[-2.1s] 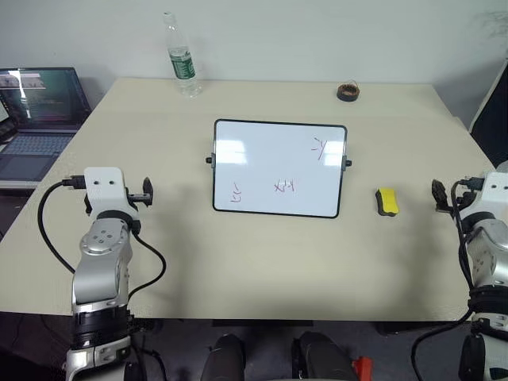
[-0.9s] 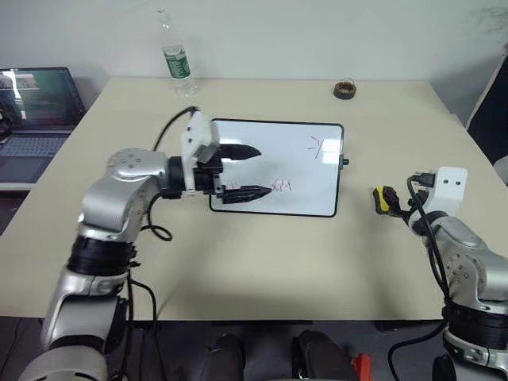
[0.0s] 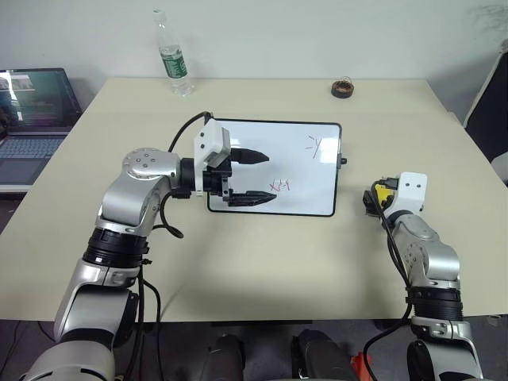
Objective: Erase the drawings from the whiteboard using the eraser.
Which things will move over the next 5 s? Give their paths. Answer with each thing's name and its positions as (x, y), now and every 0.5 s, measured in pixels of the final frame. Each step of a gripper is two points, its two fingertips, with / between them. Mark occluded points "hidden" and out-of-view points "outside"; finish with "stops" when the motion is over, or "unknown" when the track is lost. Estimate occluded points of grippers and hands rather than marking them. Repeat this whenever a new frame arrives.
yellow and black eraser: (382, 199) (386, 198) (356, 166) (317, 140) (317, 150) (315, 150) (313, 151) (308, 169) (315, 194) (320, 219) (294, 190)
left gripper: (270, 159)/(277, 196) (264, 159)/(273, 195) (234, 150)/(254, 181) (232, 158)/(253, 186) (237, 156)/(258, 186) (236, 161)/(256, 191) (235, 165)/(255, 196) (222, 167)/(244, 195) (191, 167)/(219, 189) (189, 202)/(214, 224) (198, 200)/(222, 224)
right gripper: (366, 193)/(406, 194) (376, 195)/(396, 194) (344, 161)/(365, 158) (307, 140)/(322, 132) (307, 151)/(324, 142) (305, 151)/(321, 142) (303, 152)/(319, 143) (295, 170)/(312, 161) (297, 192)/(317, 183) (301, 218)/(319, 208) (281, 192)/(294, 179)

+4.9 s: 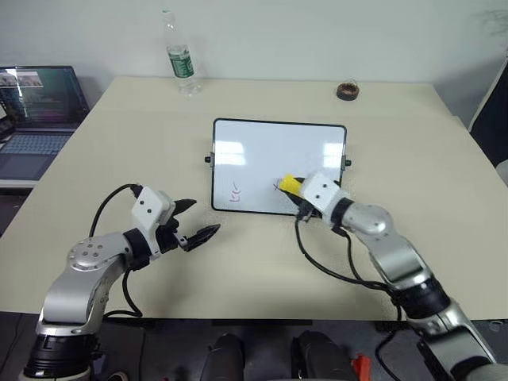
yellow and black eraser: (296, 189) (286, 194) (288, 188) (288, 193) (300, 176) (302, 192) (298, 198) (287, 202) (291, 178) (293, 196) (294, 214)
left gripper: (197, 201)/(221, 225) (204, 198)/(227, 223) (207, 198)/(229, 224) (208, 198)/(230, 224) (210, 199)/(233, 225) (210, 200)/(232, 226) (210, 202)/(232, 226) (210, 202)/(231, 228) (209, 204)/(230, 229) (193, 203)/(218, 225) (178, 202)/(205, 221)
right gripper: (282, 190)/(296, 178) (279, 200)/(288, 186) (280, 193)/(292, 179) (281, 199)/(291, 184) (291, 180)/(303, 166) (294, 197)/(304, 182) (290, 204)/(298, 190) (279, 206)/(289, 192) (283, 183)/(294, 169) (279, 200)/(292, 187) (275, 217)/(291, 204)

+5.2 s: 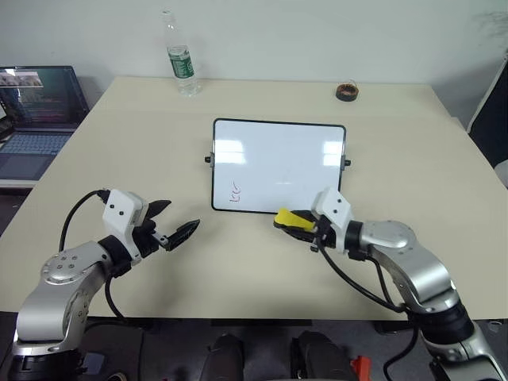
yellow and black eraser: (294, 221) (256, 187) (243, 176) (240, 184) (244, 197) (250, 189) (243, 185) (251, 179) (269, 170) (327, 182) (388, 201)
left gripper: (171, 202)/(200, 220) (178, 205)/(205, 226) (182, 208)/(207, 229) (182, 212)/(207, 233) (181, 213)/(206, 234) (182, 212)/(207, 233) (184, 212)/(208, 233) (191, 205)/(214, 227) (202, 193)/(225, 217) (263, 180)/(280, 211) (332, 178)/(340, 214)
right gripper: (274, 224)/(290, 211) (244, 192)/(254, 177) (235, 182)/(241, 167) (233, 191)/(236, 175) (237, 204)/(238, 189) (241, 197)/(242, 181) (234, 192)/(234, 177) (241, 184)/(246, 170) (257, 172)/(270, 161) (315, 181)/(334, 175) (377, 198)/(401, 198)

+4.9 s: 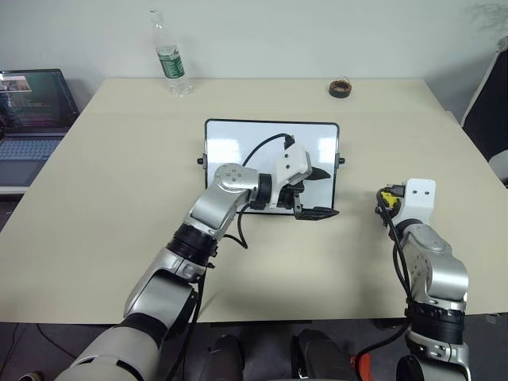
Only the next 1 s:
left gripper: (331, 176)/(340, 212) (336, 187)/(341, 224) (240, 168)/(264, 192)
right gripper: (378, 199)/(398, 198) (373, 195)/(410, 197) (381, 162)/(433, 163)

